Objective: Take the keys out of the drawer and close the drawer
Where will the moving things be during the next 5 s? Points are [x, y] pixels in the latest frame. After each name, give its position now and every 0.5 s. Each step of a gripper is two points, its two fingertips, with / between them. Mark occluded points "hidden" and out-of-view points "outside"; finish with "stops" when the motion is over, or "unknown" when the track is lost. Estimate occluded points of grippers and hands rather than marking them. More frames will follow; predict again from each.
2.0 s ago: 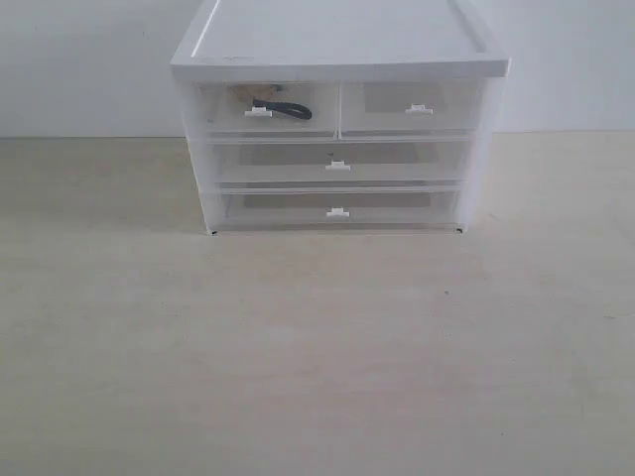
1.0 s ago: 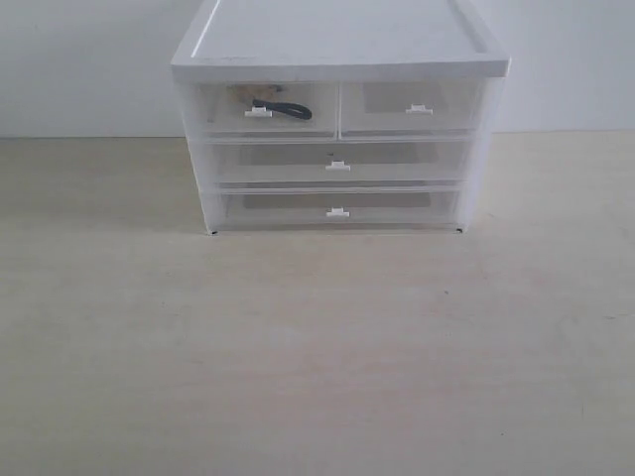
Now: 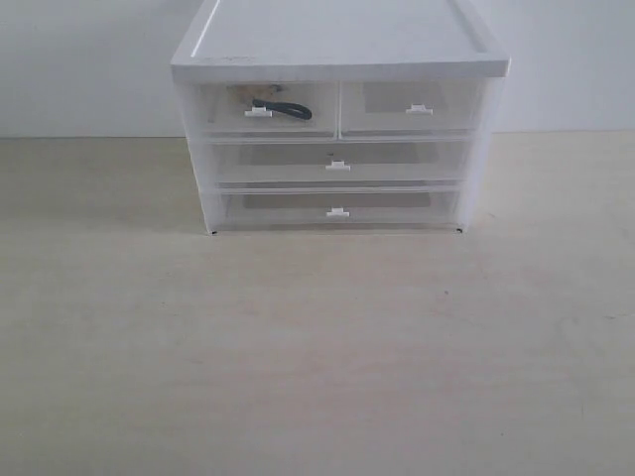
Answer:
robot's left gripper: outside [169, 155]/[168, 151] [252, 155]/[252, 152] [268, 122]/[268, 119] [271, 123]/[271, 120] [269, 123]/[270, 120] [263, 124]/[264, 121] [263, 124]/[264, 121] [256, 126]/[257, 123] [253, 114]/[254, 111] [257, 112]/[257, 109]
robot's right gripper: outside outside outside outside outside outside [572, 63]/[572, 63] [456, 116]/[456, 116] [470, 107]/[470, 107] [463, 92]/[463, 92] [455, 95]/[455, 95]

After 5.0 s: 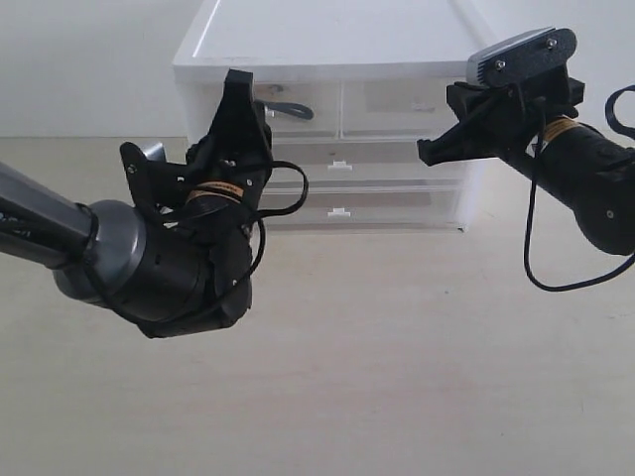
robot's left gripper: [257, 112]/[257, 109] [261, 157]/[261, 139] [261, 150]/[259, 106] [262, 124]/[258, 78] [260, 138]/[257, 95] [259, 127]/[256, 87] [262, 125]/[259, 92] [263, 130]/[260, 100] [266, 110]/[265, 106] stops
robot's right gripper: [455, 95]/[455, 95] [454, 95]/[454, 94] [453, 96]/[454, 95] [453, 97]/[454, 97] [453, 97]/[453, 97] [453, 97]/[453, 97] [453, 97]/[453, 97] [453, 97]/[453, 97] [453, 98]/[453, 98] [453, 98]/[453, 98] [444, 110]/[445, 110]

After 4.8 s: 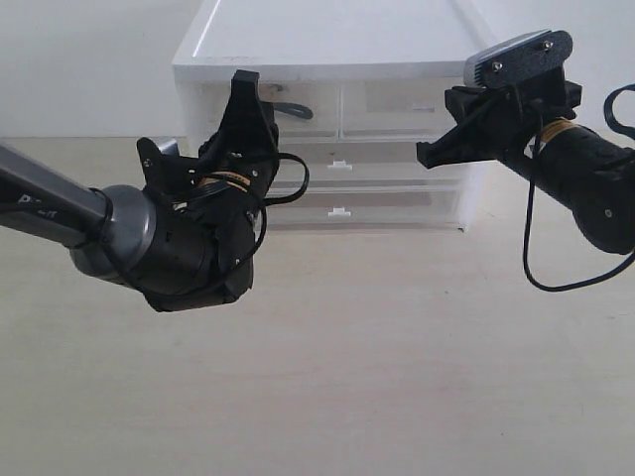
gold keychain with black strap: [272, 102] [272, 103] [272, 107] [272, 113] [272, 117] stops
small clear plastic drawer: [270, 106] [270, 107] [268, 111] [266, 118] [265, 122] stops
robot's left gripper: [267, 114]/[267, 109] [269, 115]/[269, 110] [269, 121]/[269, 117] [272, 132]/[272, 128] [275, 143]/[275, 138] [277, 143]/[277, 139] [302, 163]/[305, 123] [400, 12]/[404, 10] outside [221, 75]/[222, 79] [247, 66]/[261, 113]
robot's right gripper: [453, 99]/[453, 99] [443, 113]/[443, 113] stops

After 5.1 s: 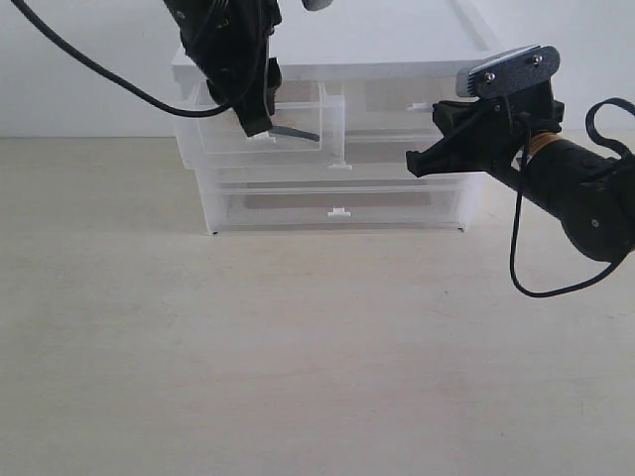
gold keychain with black strap: [272, 118] [271, 118] [270, 117] [270, 117] [270, 117] [269, 127] [268, 137] [265, 144] stops
small clear plastic drawer: [264, 124] [263, 123] [263, 122] [263, 122] [263, 122] [261, 130] [259, 138] [256, 145] stops
robot's left gripper: [250, 70]/[264, 113] [259, 103]/[265, 140] [250, 91]/[255, 130] [255, 77]/[261, 116] [250, 99]/[255, 133] [241, 120]/[242, 127] [237, 139]/[237, 145] [236, 122]/[246, 169] [244, 33]/[253, 39] [247, 91]/[252, 91] [244, 105]/[277, 108]

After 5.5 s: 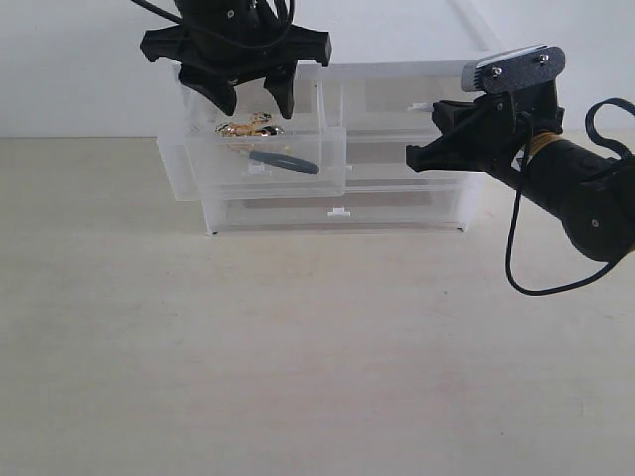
gold keychain with black strap: [265, 144] [264, 145] [261, 147] [260, 147] [259, 148] [257, 150] [255, 153] [255, 153] [250, 100] [307, 81] [304, 253]
robot's left gripper: [235, 107]/[290, 111] [230, 131]/[282, 137] [225, 128]/[278, 135] [247, 136]/[252, 137] [233, 98]/[238, 99] [219, 119]/[278, 129] [232, 138]/[259, 143] [239, 130]/[252, 132] [242, 71]/[250, 71] outside [261, 148]/[271, 151]

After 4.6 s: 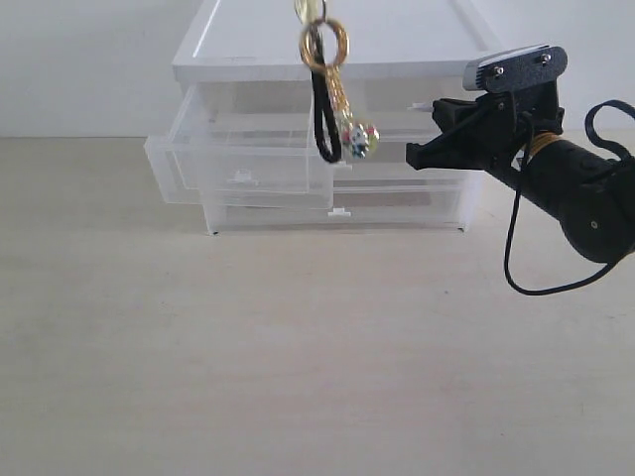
gold keychain with black strap: [333, 87] [297, 295] [283, 378] stops
small clear plastic drawer: [245, 151] [245, 151] [245, 151] [245, 151] [245, 151] [245, 151] [246, 150] [247, 148] [247, 143] [255, 131] [262, 126]
robot's left gripper: outside [258, 181]/[277, 188] [252, 172]/[257, 174] [227, 65]/[233, 67] [215, 140]/[221, 141] [234, 209]/[239, 211] [242, 183]/[247, 185] [243, 166]/[248, 167] [244, 159]/[249, 159] [253, 148]/[258, 148] [269, 139]/[274, 140]

